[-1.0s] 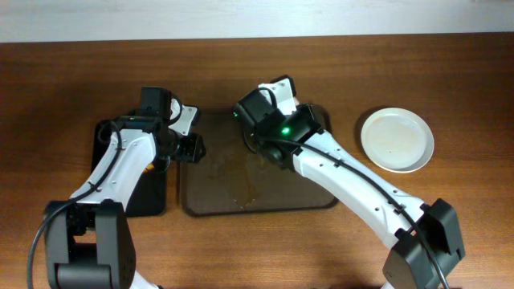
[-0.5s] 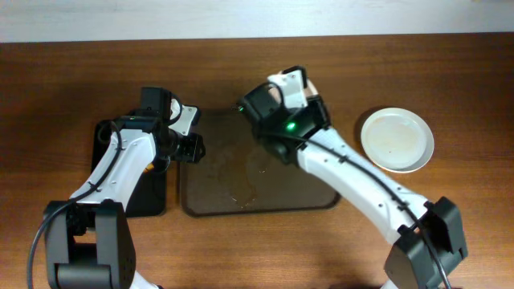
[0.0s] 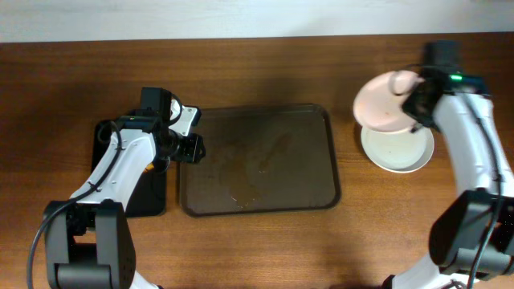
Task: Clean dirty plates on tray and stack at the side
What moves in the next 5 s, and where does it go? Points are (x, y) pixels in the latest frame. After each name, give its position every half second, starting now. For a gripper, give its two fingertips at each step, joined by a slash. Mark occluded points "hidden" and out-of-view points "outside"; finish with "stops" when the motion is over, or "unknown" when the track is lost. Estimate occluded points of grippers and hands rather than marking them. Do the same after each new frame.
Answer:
pale pink plate: (389, 102) (397, 139) stops
robot's left gripper: (190, 151)/(205, 154) (189, 151)/(206, 154) (159, 110)/(195, 113) (149, 147)/(188, 146) (140, 163)/(182, 165) (112, 174)/(163, 176) stops
robot's right gripper: (425, 116)/(425, 116) (421, 136)/(441, 155) (352, 113)/(389, 118) (348, 121)/(388, 123) (363, 155)/(407, 156) (379, 164)/(427, 165) (366, 164)/(409, 165) (381, 142)/(429, 143) (394, 169)/(444, 170) (369, 178)/(410, 177) (368, 179)/(410, 177)

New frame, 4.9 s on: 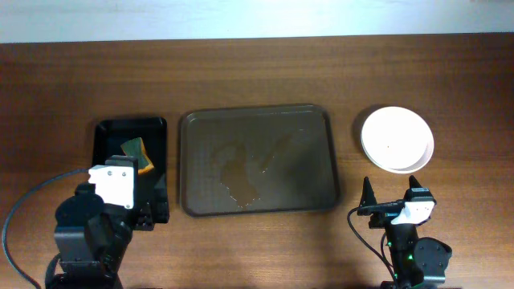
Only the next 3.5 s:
robot's left gripper: (112, 175)/(163, 177) (112, 175)/(163, 177) (113, 203)/(163, 205) (124, 175)/(172, 178) (139, 181)/(183, 187) stops

